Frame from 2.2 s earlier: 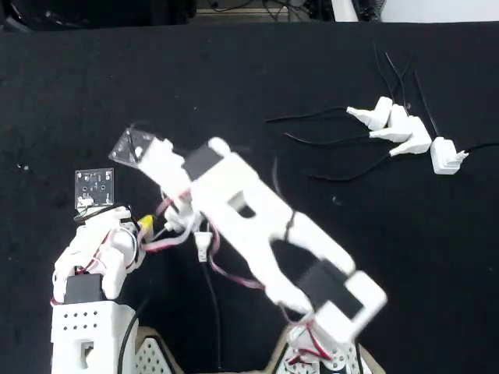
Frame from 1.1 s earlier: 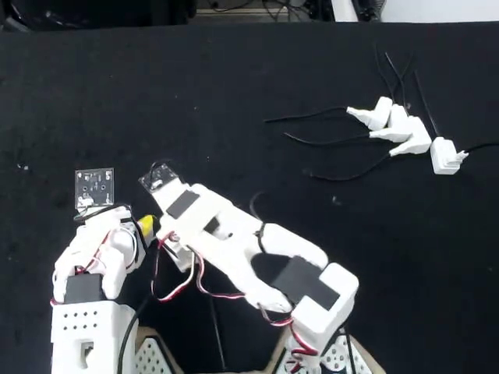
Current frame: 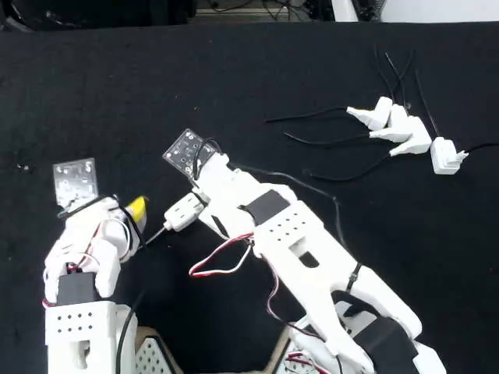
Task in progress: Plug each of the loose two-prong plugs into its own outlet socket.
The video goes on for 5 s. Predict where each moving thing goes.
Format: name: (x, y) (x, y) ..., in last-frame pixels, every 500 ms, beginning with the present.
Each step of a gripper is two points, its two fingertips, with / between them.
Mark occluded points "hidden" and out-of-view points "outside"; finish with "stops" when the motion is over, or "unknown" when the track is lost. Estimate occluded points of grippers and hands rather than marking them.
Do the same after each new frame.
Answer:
left gripper: (143, 196)/(109, 202) (159, 192)/(124, 192) (174, 189)/(138, 183) (184, 186)/(148, 177) (179, 187)/(142, 185) (175, 193)/(139, 195) (173, 196)/(137, 197) (171, 199)/(136, 200) (177, 197)/(141, 196) (186, 195)/(148, 190) (178, 186)/(141, 187)
right gripper: (207, 210)/(220, 199) (202, 209)/(215, 198) (198, 208)/(211, 197) (197, 211)/(209, 200) (208, 230)/(220, 218) (218, 250)/(230, 238) (218, 244)/(230, 233) (218, 239)/(230, 228) (208, 229)/(220, 217) (195, 217)/(207, 206) (188, 208)/(199, 197)

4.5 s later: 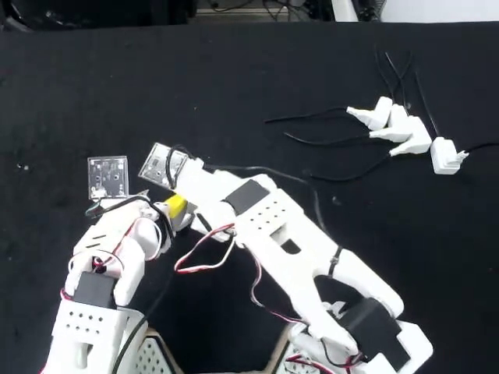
left gripper: (186, 195)/(148, 190) (178, 186)/(141, 187) (179, 186)/(141, 188) (179, 186)/(141, 189) (179, 186)/(141, 189) (162, 197)/(128, 200) (135, 222)/(114, 224) (125, 236)/(115, 235) (119, 239)/(110, 237) stops
right gripper: (195, 217)/(207, 206) (188, 208)/(199, 197) (185, 198)/(197, 186) (182, 201)/(194, 189) (180, 203)/(192, 191) (177, 207)/(189, 195) (176, 211)/(186, 199) (176, 210)/(185, 197) (176, 211)/(184, 198) (172, 212)/(180, 199) (165, 212)/(176, 196)

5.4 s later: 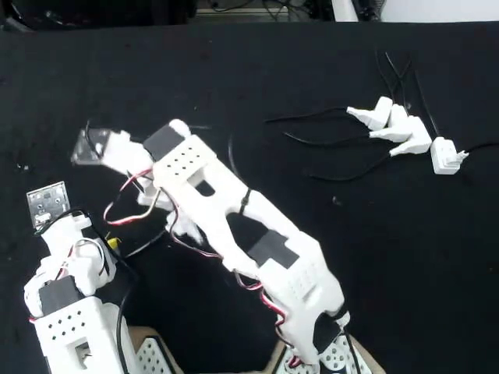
white two-prong plug with black cord: (189, 231) (197, 263) (197, 263) hidden hidden hidden hidden hidden (204, 176) hidden hidden
left gripper: (119, 239)/(109, 237) (119, 239)/(109, 237) (119, 239)/(109, 237) (119, 239)/(109, 237) (119, 239)/(109, 237) (119, 239)/(109, 237) (126, 232)/(114, 230) (166, 195)/(136, 193) (189, 177)/(150, 172) (186, 184)/(150, 172) (178, 181)/(142, 172)
right gripper: (160, 205)/(177, 184) (176, 196)/(196, 175) (192, 255)/(213, 235) (194, 271)/(212, 255) (193, 270)/(208, 258) (200, 271)/(214, 259) (205, 262)/(218, 251) (202, 212)/(214, 201) (197, 192)/(208, 181) (187, 212)/(199, 200) (184, 208)/(195, 196)

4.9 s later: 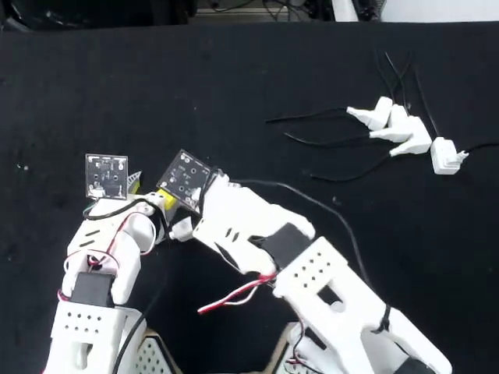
white two-prong plug with black cord: hidden hidden (189, 198) (191, 197) (191, 196) (191, 198) (190, 199) (194, 201) (217, 210) (229, 204) (225, 210)
left gripper: (178, 181)/(141, 171) (179, 180)/(142, 174) (179, 178)/(141, 175) (179, 176)/(140, 174) (179, 175)/(140, 174) (180, 177)/(141, 176) (177, 179)/(138, 178) (169, 188)/(132, 189) (169, 230)/(144, 225) (194, 245)/(168, 237) (188, 222)/(164, 216)
right gripper: (183, 208)/(195, 196) (185, 207)/(196, 195) (187, 206)/(197, 193) (187, 205)/(198, 192) (187, 203)/(199, 191) (186, 201)/(199, 191) (184, 198)/(199, 190) (190, 199)/(204, 192) (212, 208)/(226, 200) (223, 203)/(237, 195) (219, 208)/(233, 201)

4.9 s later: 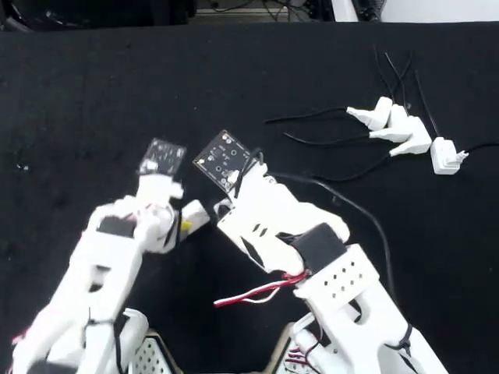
white two-prong plug with black cord: (225, 209) (226, 213) (228, 214) (248, 205) hidden (265, 201) hidden hidden hidden hidden hidden
white outlet socket with cord: (190, 219) (185, 211) (185, 211) (185, 211) hidden (203, 225) stops
left gripper: (191, 225)/(165, 218) (174, 207)/(158, 207) (185, 233)/(165, 221) (194, 242)/(180, 229) (200, 235)/(186, 225) (184, 217)/(169, 214) (159, 228)/(147, 227) (133, 239)/(124, 240) (123, 244)/(115, 245) stops
right gripper: (219, 207)/(233, 199) (220, 213)/(234, 205) (222, 213)/(236, 205) (249, 203)/(263, 194) (258, 200)/(272, 192) (253, 202)/(265, 194) (234, 211)/(240, 200) (215, 220)/(214, 206) (208, 224)/(205, 210) stops

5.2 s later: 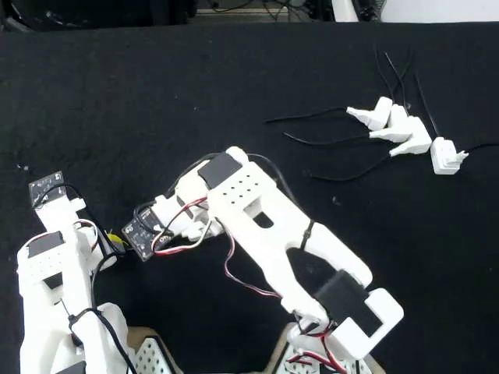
white two-prong plug with black cord: hidden hidden hidden hidden hidden hidden hidden (218, 199) (222, 203) (225, 211) (224, 217)
right gripper: (211, 227)/(207, 213) (210, 227)/(206, 213) (214, 225)/(211, 211) (213, 226)/(209, 212) (213, 227)/(209, 213) (216, 219)/(211, 206) (219, 210)/(214, 197) (222, 205)/(217, 192) (225, 209)/(222, 196) (226, 218)/(225, 204) (224, 224)/(224, 210)

